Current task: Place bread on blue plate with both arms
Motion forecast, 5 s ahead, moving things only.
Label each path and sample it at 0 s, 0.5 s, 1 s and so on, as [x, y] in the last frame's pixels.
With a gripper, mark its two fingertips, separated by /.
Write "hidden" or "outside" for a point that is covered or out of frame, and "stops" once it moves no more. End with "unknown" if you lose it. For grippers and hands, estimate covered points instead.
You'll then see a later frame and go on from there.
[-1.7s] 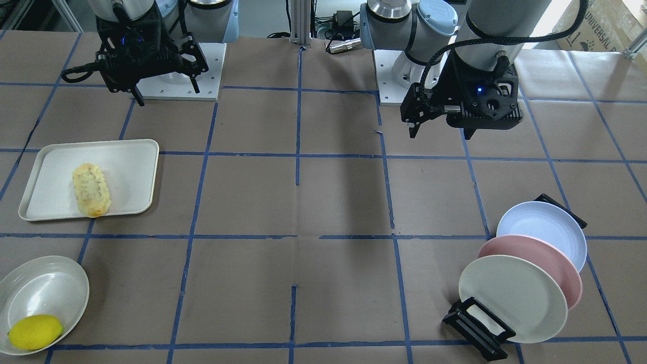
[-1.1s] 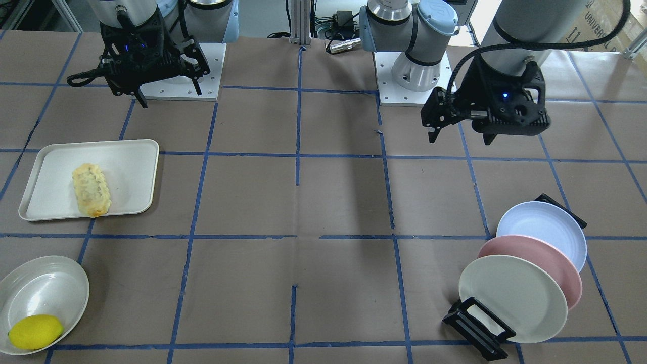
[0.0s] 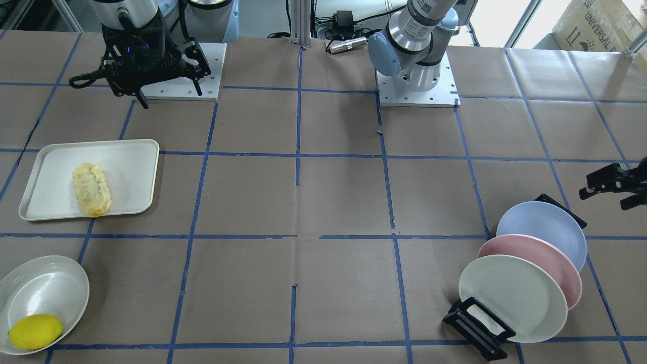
yellow bread loaf: [91, 190] [91, 190] [91, 190] [91, 190] [91, 190] [91, 190] [86, 181] [81, 167] [87, 149] [111, 131] [135, 112]
blue plate: [542, 238] [542, 238] [542, 237] [541, 237] [541, 237] [553, 241] [568, 223] [561, 195] [507, 175] [412, 197] [316, 219]
robot's left gripper: [620, 204]/[581, 194] [617, 236]/[582, 228] [603, 250]/[574, 242] [583, 247]/[559, 240] [573, 245]/[565, 243] [589, 247]/[586, 246] [605, 237]/[603, 237] [614, 192]/[611, 191] [551, 168]/[548, 168] [443, 183]/[440, 182] [358, 224]/[354, 223]
robot's right gripper: [198, 95]/[149, 107] [197, 95]/[148, 107] [195, 97]/[145, 109] [165, 137]/[120, 151] [131, 177]/[91, 191] [111, 197]/[74, 212] [105, 195]/[74, 206] [87, 184]/[80, 186] [92, 162]/[86, 163] [118, 138]/[113, 140] [142, 131]/[137, 132]

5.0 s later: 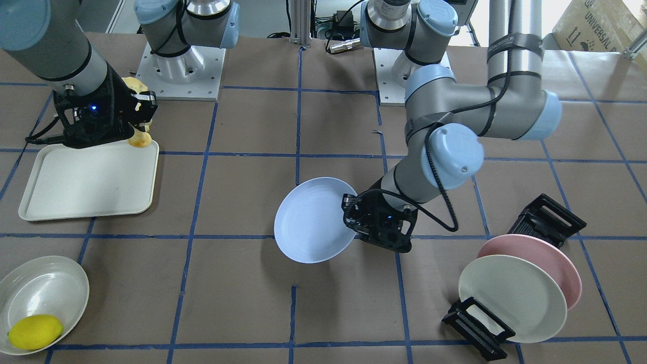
yellow bread loaf: [135, 112] [179, 144] [219, 176] [252, 213] [275, 239] stops
blue plate: [316, 219] [301, 222] [289, 224] [287, 227] stops
robot's left gripper: [358, 224]/[354, 223] [324, 230]/[321, 229] [325, 226]/[321, 225] [358, 230]/[329, 223] [423, 200]/[382, 195] [444, 158]/[399, 153] [466, 137]/[417, 133] [471, 129]/[421, 125] [470, 131]/[420, 127] [473, 132]/[423, 129] [483, 132]/[433, 130]
robot's right gripper: [142, 131]/[137, 132] [178, 143]/[173, 144] [226, 183]/[221, 184] [263, 225]/[259, 226] [287, 243]/[278, 247] [301, 238]/[268, 250] [275, 236]/[234, 248] [206, 184]/[158, 191] [181, 141]/[132, 144] [182, 135]/[133, 138] [184, 132]/[136, 136]

